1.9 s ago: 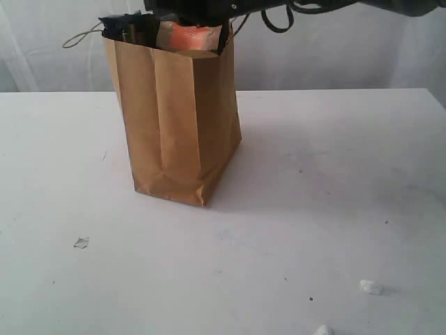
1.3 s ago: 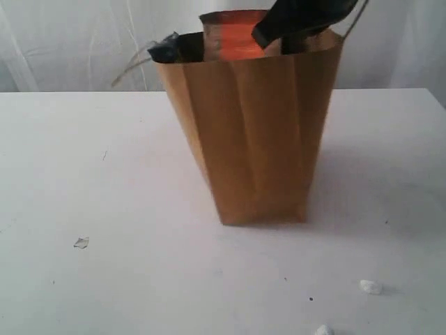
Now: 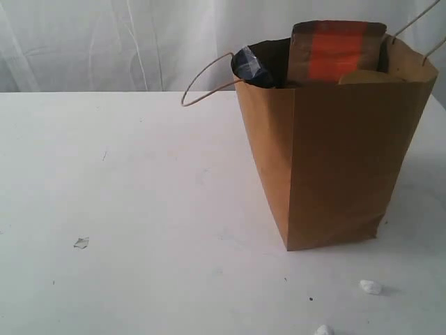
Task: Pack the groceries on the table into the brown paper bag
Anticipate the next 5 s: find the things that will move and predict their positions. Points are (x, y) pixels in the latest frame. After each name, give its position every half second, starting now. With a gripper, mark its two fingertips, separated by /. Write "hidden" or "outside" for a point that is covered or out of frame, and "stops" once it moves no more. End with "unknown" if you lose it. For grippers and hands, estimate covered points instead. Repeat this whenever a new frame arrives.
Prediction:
small white lump: (371, 287) (371, 287) (371, 287) hidden (368, 285) (329, 278) (217, 136) hidden hidden hidden hidden
robot's right gripper: outside outside (397, 287)/(399, 287) (363, 293)/(380, 280) (366, 297)/(381, 285) (349, 299)/(351, 298) (218, 150)/(220, 150) outside (274, 8)/(278, 6) (284, 24)/(307, 16) outside

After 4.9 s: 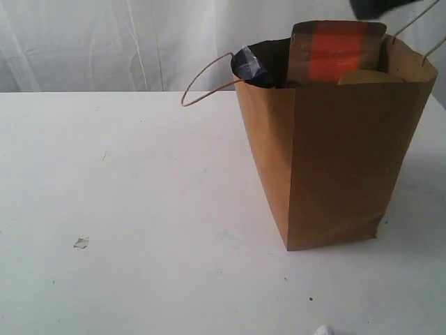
robot's right gripper: outside outside outside (355, 321)/(373, 305) outside/(330, 329) outside outside (204, 318)/(205, 315) (104, 262)/(105, 259) outside outside

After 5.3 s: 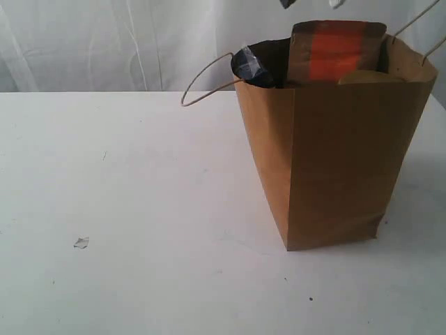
brown paper bag: (331, 144) (331, 144) (331, 144) (331, 144) (331, 144) (331, 144) (330, 144) (328, 144) (325, 144) (311, 143) (296, 142)
small white lump: (336, 2) (314, 40) (296, 70) hidden hidden hidden hidden hidden hidden hidden hidden
robot's right gripper: outside (325, 28)/(327, 28) (291, 63)/(303, 63) (291, 85)/(320, 81) outside outside (417, 189)/(417, 189) (370, 177)/(370, 177) (348, 178)/(348, 178) (340, 179)/(340, 179) (322, 179)/(322, 179)

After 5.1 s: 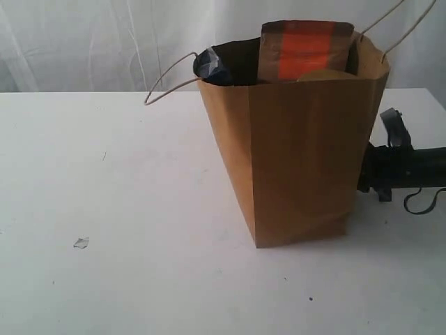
brown paper bag: (293, 142) (282, 142) stops
robot's right gripper: (321, 179)/(321, 179) (312, 180)/(312, 180) (312, 183)/(312, 183) (342, 178)/(342, 178) (424, 111)/(424, 111) outside outside outside outside outside outside

